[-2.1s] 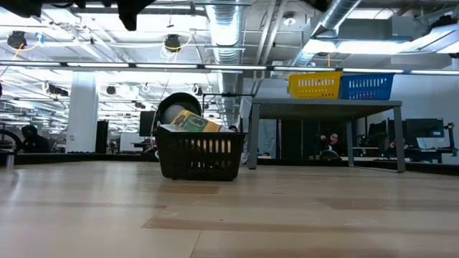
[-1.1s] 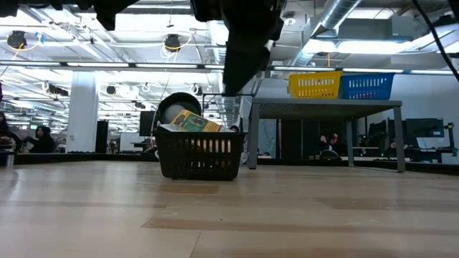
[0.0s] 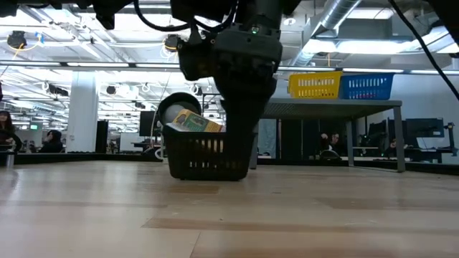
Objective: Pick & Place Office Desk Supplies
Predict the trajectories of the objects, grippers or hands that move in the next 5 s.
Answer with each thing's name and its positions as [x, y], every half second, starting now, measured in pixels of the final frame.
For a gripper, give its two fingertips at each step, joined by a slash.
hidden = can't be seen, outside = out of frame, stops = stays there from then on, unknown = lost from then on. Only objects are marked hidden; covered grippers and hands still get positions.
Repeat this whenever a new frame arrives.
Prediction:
black plastic basket: [209, 154] [207, 153] [216, 155] [218, 147] [221, 138] [219, 120] [214, 85] [218, 62] [231, 40] [246, 30] [251, 55]
yellow and green box: [198, 128] [200, 128] [208, 130] [206, 129] hidden hidden hidden hidden hidden hidden hidden
robot's right gripper: [233, 158]/[234, 159] [223, 167]/[225, 167] [233, 176]/[234, 176] [238, 166]/[238, 166] [237, 150]/[237, 150] [236, 129]/[236, 129] [226, 92]/[226, 92] [229, 64]/[229, 64] [234, 58]/[234, 58] [251, 27]/[251, 27] [258, 54]/[258, 54]

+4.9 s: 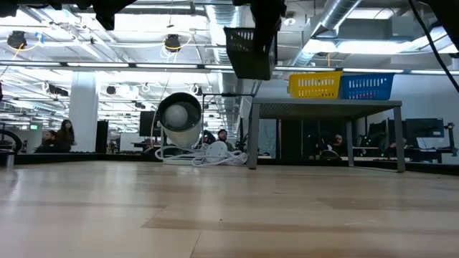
black plastic basket: [250, 53] [255, 62] [258, 68] [259, 75] [262, 76] [264, 81] [266, 82] [268, 84] stops
robot's right gripper: [256, 51]/[256, 51] [259, 60]/[259, 60] [262, 64]/[262, 64] [264, 71]/[264, 71] [268, 76]/[268, 76] [273, 85]/[273, 85] [276, 89]/[276, 89] [278, 89]/[278, 90] [278, 88]/[279, 91] [279, 86]/[281, 90] [280, 80]/[282, 85]

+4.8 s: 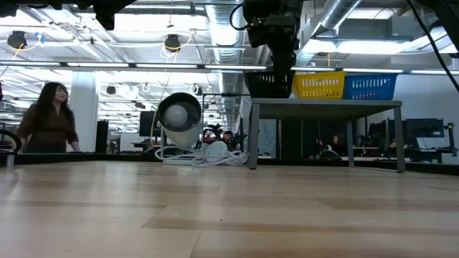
robot's left gripper: outside outside outside outside [152, 37]/[151, 24] [152, 53]/[151, 42] [141, 69]/[139, 60] stops
robot's right gripper: [276, 80]/[278, 85] [277, 72]/[279, 78] [272, 5]/[275, 15] outside outside [388, 1]/[379, 11] [389, 40]/[379, 49] [403, 53]/[390, 60] [411, 39]/[397, 48] stops

